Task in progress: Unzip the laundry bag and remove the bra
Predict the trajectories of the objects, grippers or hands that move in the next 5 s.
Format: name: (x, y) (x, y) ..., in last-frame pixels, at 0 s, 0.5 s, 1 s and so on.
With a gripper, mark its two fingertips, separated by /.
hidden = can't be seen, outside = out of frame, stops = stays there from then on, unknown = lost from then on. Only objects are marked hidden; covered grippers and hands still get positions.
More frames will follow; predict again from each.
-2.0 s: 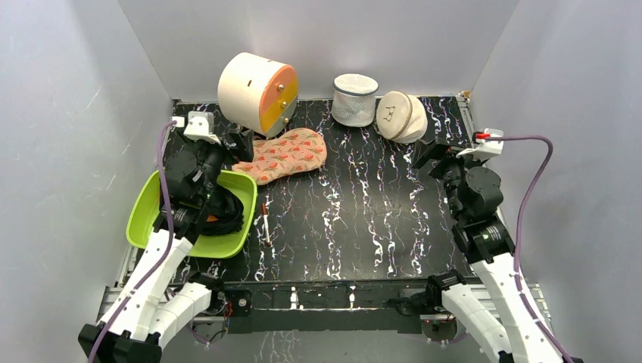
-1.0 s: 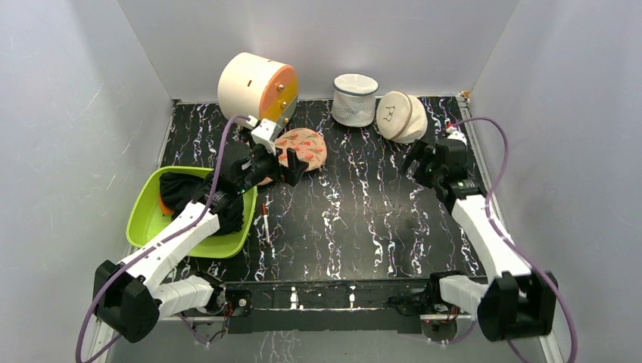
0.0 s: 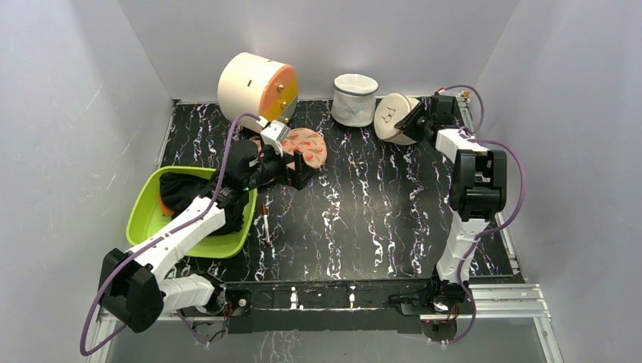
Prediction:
beige round mesh laundry bag: (399, 118) (397, 154) (353, 187) (349, 195) (352, 204) (351, 204) (348, 202) (343, 198) stops
robot's left gripper: (296, 158)/(318, 170) (297, 158)/(319, 170) (296, 159)/(318, 170) (304, 166)/(325, 178) (325, 185)/(343, 200) (332, 193)/(351, 209) (337, 205)/(347, 210) (336, 194)/(336, 194) stops
robot's right gripper: (397, 124)/(400, 127) (394, 156)/(394, 156) (349, 200)/(349, 200) (376, 187)/(395, 190) (371, 190)/(396, 193) (371, 196)/(395, 199) (361, 211)/(377, 212) (341, 224)/(354, 222) (322, 234)/(338, 227) (336, 228)/(350, 225) (342, 226)/(347, 225)

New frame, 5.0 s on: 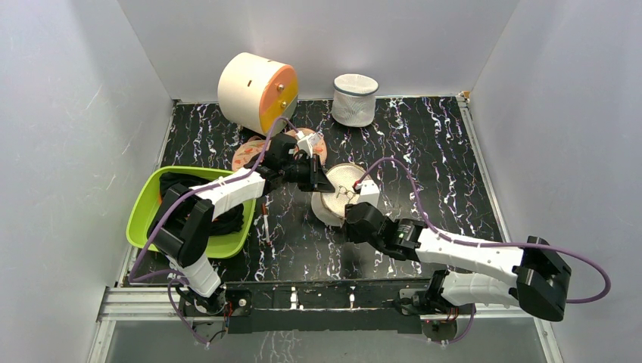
robot's left gripper: (334, 190)/(334, 190) (335, 190)/(335, 190) (335, 189)/(335, 189) (334, 191)/(334, 191) (331, 192)/(331, 192) (313, 179)/(329, 182) (314, 177)/(334, 192) (330, 197)/(339, 221) (332, 197)/(337, 219) (332, 203)/(334, 213) (332, 204)/(332, 204)
robot's right gripper: (344, 228)/(349, 227) (342, 224)/(344, 224) (342, 223)/(343, 222) (349, 219)/(349, 219) (368, 216)/(368, 216) (358, 219)/(358, 219) (348, 217)/(348, 217) (344, 216)/(344, 216) stops

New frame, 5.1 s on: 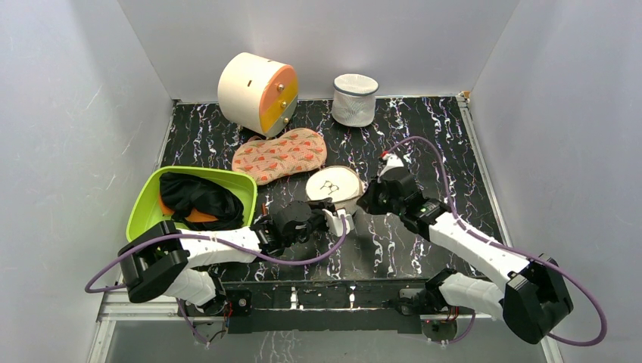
robot's left gripper: (331, 199)/(331, 200) (332, 198)/(332, 198) (334, 190)/(341, 212) (341, 193)/(352, 220) (338, 198)/(342, 207) (339, 197)/(339, 197) (337, 195)/(337, 195) (333, 191)/(337, 199) (337, 192)/(347, 218) (336, 197)/(342, 211) (337, 203)/(340, 213)
robot's right gripper: (359, 201)/(359, 201) (367, 190)/(367, 190) (368, 195)/(368, 195) (350, 209)/(350, 209) (346, 211)/(346, 211) (353, 201)/(353, 201) (370, 191)/(370, 191) (368, 190)/(368, 190) (348, 210)/(348, 210) (343, 215)/(343, 215) (343, 212)/(343, 212)

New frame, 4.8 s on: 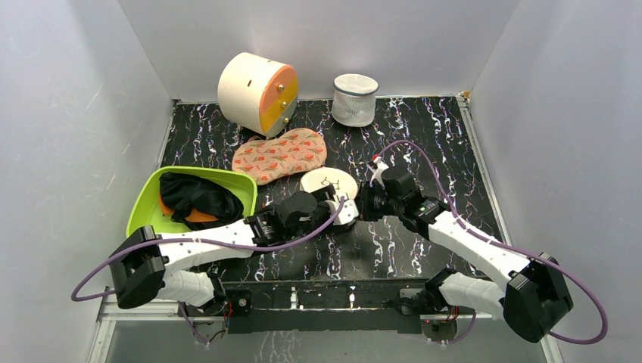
beige round mesh laundry bag: (330, 198) (331, 201) (347, 211) (345, 206) (342, 210) (340, 214) stops
robot's left gripper: (336, 196)/(343, 213) (338, 205)/(338, 207) (338, 196)/(338, 196) (338, 197)/(338, 198) (337, 195)/(344, 212) (338, 199)/(343, 211) (338, 201)/(338, 201) (337, 195)/(337, 195) (336, 194)/(336, 194) (330, 187)/(340, 207) (313, 169)/(336, 195)
robot's right gripper: (343, 214)/(343, 214) (343, 212)/(343, 212) (355, 192)/(355, 192) (371, 188)/(371, 188) (362, 191)/(362, 191) (343, 206)/(343, 206) (344, 205)/(344, 205) (356, 195)/(356, 195) (361, 191)/(361, 191) (368, 187)/(382, 188) (367, 187)/(388, 187)

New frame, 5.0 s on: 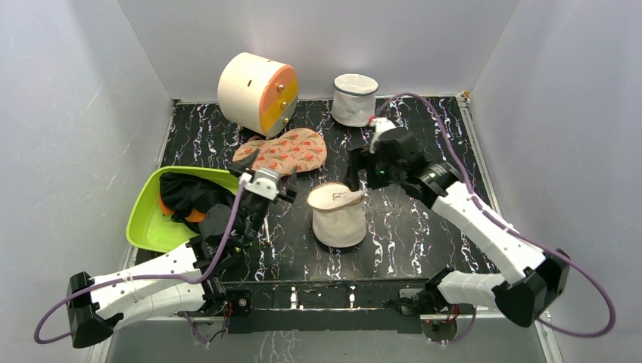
beige round mesh laundry bag: (337, 215) (338, 216) (338, 216) (339, 216) (340, 216) (343, 214) (344, 218) (347, 226) (336, 239) (332, 240) (328, 242)
white bra: hidden hidden hidden hidden hidden (341, 209) (346, 213) (349, 220) (337, 225) (341, 226) (344, 227)
robot's left gripper: (261, 149)/(296, 164) (193, 144)/(230, 137) (187, 145)/(224, 137) (194, 145)/(230, 139) (202, 145)/(238, 140) (238, 139)/(271, 145) (259, 142)/(289, 152) (264, 144)/(293, 155) (261, 142)/(291, 152) (262, 141)/(291, 152) (301, 160)/(323, 174)
robot's right gripper: (344, 181)/(368, 175) (301, 198)/(316, 188) (305, 203)/(313, 197) (310, 202)/(310, 202) (318, 192)/(318, 192) (354, 177)/(354, 177) (382, 201)/(384, 203) (368, 240)/(375, 244) (317, 249)/(327, 249) (314, 213)/(335, 210) (359, 211)/(380, 209)

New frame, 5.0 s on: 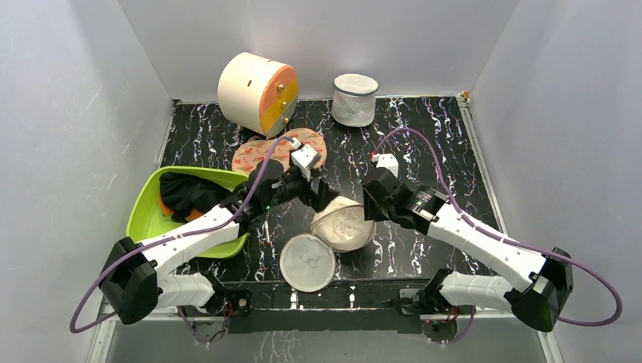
white bra: (344, 227) (343, 227) (343, 228) (342, 229) (340, 228) (341, 225) (347, 221) (330, 212) (314, 166) (236, 154) (221, 199)
robot's left gripper: (322, 174)/(339, 192) (349, 212)/(360, 230) (345, 216)/(355, 223) (340, 208)/(353, 213) (345, 206)/(355, 212) (351, 203)/(351, 203) (345, 211)/(345, 211) (331, 194)/(331, 194) (298, 117)/(298, 117) (216, 132)/(216, 132) (171, 172)/(171, 172)
robot's right gripper: (367, 210)/(375, 209) (359, 206)/(359, 206) (358, 206)/(358, 206) (355, 207)/(355, 207) (353, 209)/(353, 209) (359, 207)/(359, 207) (368, 199)/(368, 199) (369, 204)/(369, 204) stops

